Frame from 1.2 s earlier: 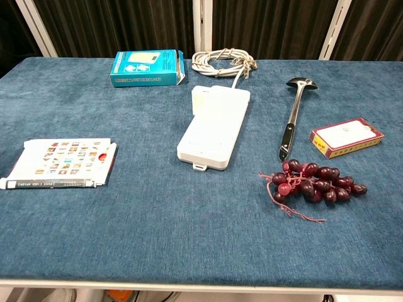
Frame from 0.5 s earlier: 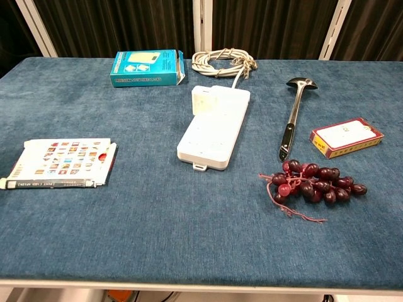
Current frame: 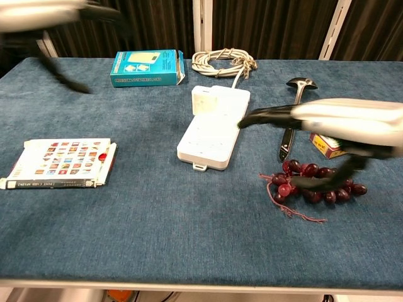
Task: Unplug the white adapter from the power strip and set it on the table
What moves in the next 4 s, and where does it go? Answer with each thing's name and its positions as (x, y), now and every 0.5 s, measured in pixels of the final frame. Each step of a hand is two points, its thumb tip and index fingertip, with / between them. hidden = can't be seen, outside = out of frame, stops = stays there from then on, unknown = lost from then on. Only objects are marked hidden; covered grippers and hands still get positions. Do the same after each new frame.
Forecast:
white adapter: (206, 102) (206, 102) (205, 102) (204, 102) (205, 100) (195, 87) (176, 75) (147, 83) (152, 88)
left robot hand: (89, 91)/(130, 38) (171, 104)/(208, 72) (192, 113)/(226, 90) (199, 115)/(223, 100) (204, 113)/(220, 102) (196, 97)/(209, 84) (174, 85)/(188, 64) (128, 94)/(147, 55) outside
right robot hand: (290, 181)/(239, 126) (243, 176)/(198, 131) (238, 182)/(196, 140) (235, 183)/(193, 142) (234, 184)/(193, 143) (236, 185)/(194, 143) (246, 177)/(202, 133) (280, 145)/(233, 89) outside

